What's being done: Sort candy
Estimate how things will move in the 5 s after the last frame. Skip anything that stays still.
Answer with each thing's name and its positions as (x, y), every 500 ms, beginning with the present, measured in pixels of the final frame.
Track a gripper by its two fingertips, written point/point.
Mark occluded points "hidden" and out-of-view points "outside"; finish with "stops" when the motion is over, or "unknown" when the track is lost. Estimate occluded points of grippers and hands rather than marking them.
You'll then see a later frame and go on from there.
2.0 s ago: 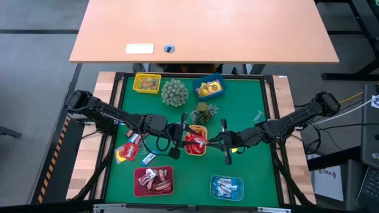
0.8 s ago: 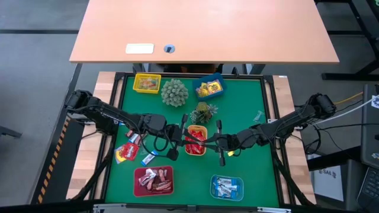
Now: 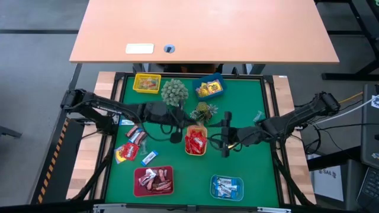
robot's left gripper: (199, 124)/(199, 124) (169, 81)/(169, 81) (145, 70)/(146, 70) (143, 69)/(147, 71) (147, 72)/(150, 74) (147, 72)/(151, 74) (150, 74)/(154, 77) (151, 75)/(154, 77) stops
robot's right gripper: (206, 138)/(207, 128) (223, 122)/(226, 113) (234, 117)/(238, 109) (244, 114)/(251, 107) (256, 114)/(264, 109) (255, 114)/(263, 111) (257, 115)/(266, 114) (255, 118)/(263, 117) (255, 119)/(261, 118) (254, 120)/(257, 119) (244, 118)/(246, 118)

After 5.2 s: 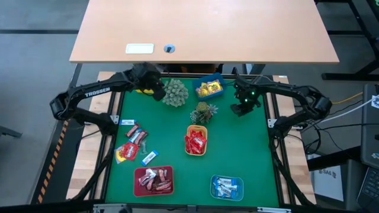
robot's left gripper: (160, 81)/(163, 84) (175, 96)/(176, 100) (182, 105)/(182, 110) (186, 118)/(185, 123) (196, 121)/(195, 126) (198, 116)/(198, 123) (197, 118)/(197, 126) (197, 119)/(197, 124) stops
robot's right gripper: (239, 117)/(241, 116) (232, 113)/(234, 113) (217, 124)/(217, 123) (202, 131)/(202, 129) (198, 128)/(197, 126) (198, 128)/(197, 126) (198, 128)/(197, 126) (196, 126)/(196, 124) stops

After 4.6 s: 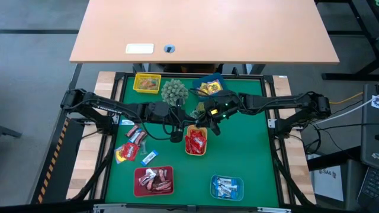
clear-wrapped pale candy: (197, 121) (197, 120) (186, 110) (164, 92) hidden hidden hidden (145, 84) stops
robot's left gripper: (197, 121)/(197, 122) (197, 121)/(197, 122) (191, 113)/(191, 113) (154, 82)/(154, 83) (140, 72)/(141, 73) (138, 71)/(142, 73) (146, 106)/(149, 108) (140, 117)/(144, 120) (136, 123)/(139, 128) (134, 126)/(138, 131) (137, 128)/(141, 132)
robot's right gripper: (197, 126)/(196, 124) (196, 127)/(196, 122) (207, 121)/(205, 115) (217, 115)/(218, 108) stops

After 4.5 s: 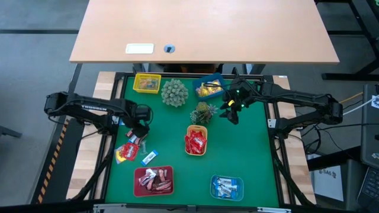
brown candy bar: (132, 131) hidden hidden hidden hidden hidden (151, 175) (150, 178) (149, 182) stops
robot's left gripper: (134, 126)/(138, 131) (137, 128)/(141, 132) (147, 128)/(149, 130) (159, 126)/(160, 127) (168, 138)/(169, 139) (163, 160)/(163, 161) (153, 174)/(153, 174) (154, 176)/(155, 177) (153, 182)/(154, 183) (153, 181)/(154, 183) (156, 174)/(157, 175)
robot's right gripper: (220, 116)/(220, 110) (219, 116)/(219, 109) (219, 116)/(220, 109) (229, 114)/(229, 106) (240, 117)/(240, 109) (236, 125)/(234, 117) (234, 129)/(232, 122) (235, 131)/(234, 124) (239, 130)/(237, 122) stops

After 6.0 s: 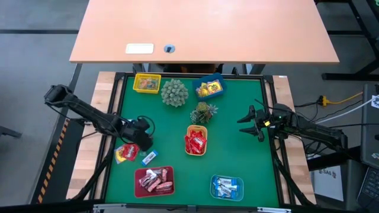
brown candy bar: hidden (144, 140) (145, 140) hidden (152, 143) (156, 158) (158, 171) (154, 176) stops
robot's left gripper: (150, 136)/(152, 139) (147, 135)/(150, 139) (147, 137)/(150, 141) (148, 138)/(149, 141) (154, 141)/(155, 143) (166, 149)/(167, 150) (160, 174)/(160, 175) (159, 173)/(159, 175) (170, 148)/(171, 151) (167, 130)/(167, 134) (146, 126)/(148, 131)

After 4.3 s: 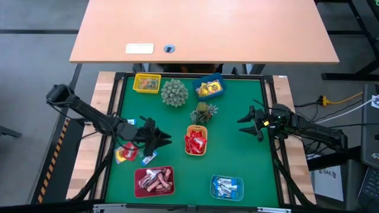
blue and white candy bar: hidden hidden (140, 135) (140, 135) (140, 135) hidden hidden hidden (159, 142) (167, 142) (169, 142)
robot's left gripper: (172, 138)/(172, 143) (153, 124)/(155, 128) (143, 127)/(145, 132) (138, 132)/(140, 137) (137, 132)/(139, 137) (138, 134)/(140, 139) (139, 136)/(140, 139) (140, 136)/(141, 139) (154, 141)/(155, 143) (168, 142)/(169, 145) (171, 142)/(171, 144)
robot's right gripper: (239, 130)/(237, 122) (239, 130)/(237, 122) (239, 130)/(237, 122) (239, 130)/(237, 122) (239, 130)/(237, 122) (239, 130)/(237, 123) (239, 130)/(237, 123) (239, 130)/(237, 123) (239, 128)/(237, 121) (245, 121)/(242, 112) (233, 128)/(230, 119)

